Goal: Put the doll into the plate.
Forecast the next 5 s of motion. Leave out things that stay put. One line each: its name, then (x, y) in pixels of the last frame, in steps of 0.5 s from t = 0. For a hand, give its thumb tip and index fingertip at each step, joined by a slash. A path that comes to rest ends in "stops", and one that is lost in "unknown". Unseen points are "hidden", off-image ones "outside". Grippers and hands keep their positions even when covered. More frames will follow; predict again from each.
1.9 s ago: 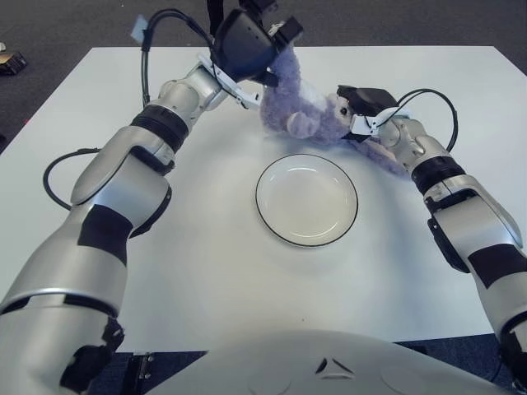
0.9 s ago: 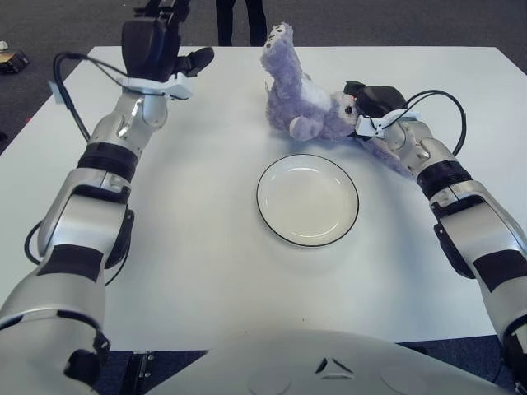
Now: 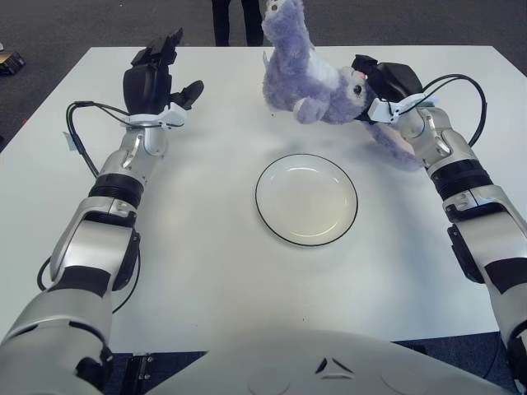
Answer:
purple plush bunny: (315, 87) (313, 89) (311, 94) (310, 108) (306, 129) (305, 147) (304, 159) (305, 169) (305, 177) (305, 180) (302, 175)
left robot hand: (203, 82)/(182, 29) (207, 90)/(189, 35) (211, 95)/(196, 44) (217, 98)/(204, 46) (224, 100)/(213, 48) (229, 105)/(220, 50) (232, 109)/(225, 51) (234, 112)/(229, 52) (236, 114)/(232, 54) stops
right robot hand: (355, 118)/(352, 67) (354, 122)/(350, 69) (359, 126)/(348, 70) (363, 135)/(344, 81) (366, 148)/(338, 99) (368, 157)/(335, 111) (370, 163)/(333, 120) (372, 170)/(333, 128) (374, 176)/(334, 137) (375, 182)/(335, 141) (369, 185)/(329, 139)

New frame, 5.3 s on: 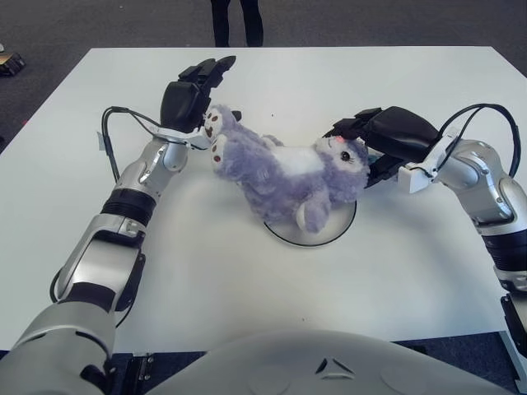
left robot hand: (240, 115)/(236, 57) (243, 119)/(238, 62) (245, 124)/(241, 68) (245, 125)/(242, 69) (244, 126)/(241, 71) (243, 126)/(238, 72) (239, 123)/(232, 70) (221, 126)/(214, 70) (203, 112)/(199, 85) (193, 105)/(191, 95) (189, 103)/(187, 95)
right robot hand: (365, 186)/(324, 136) (363, 187)/(323, 133) (363, 182)/(324, 126) (375, 169)/(331, 113) (391, 153)/(346, 97) (401, 135)/(363, 87) (396, 111)/(375, 72) (393, 81)/(397, 51) (406, 83)/(403, 73) (410, 90)/(406, 88) (415, 93)/(411, 91)

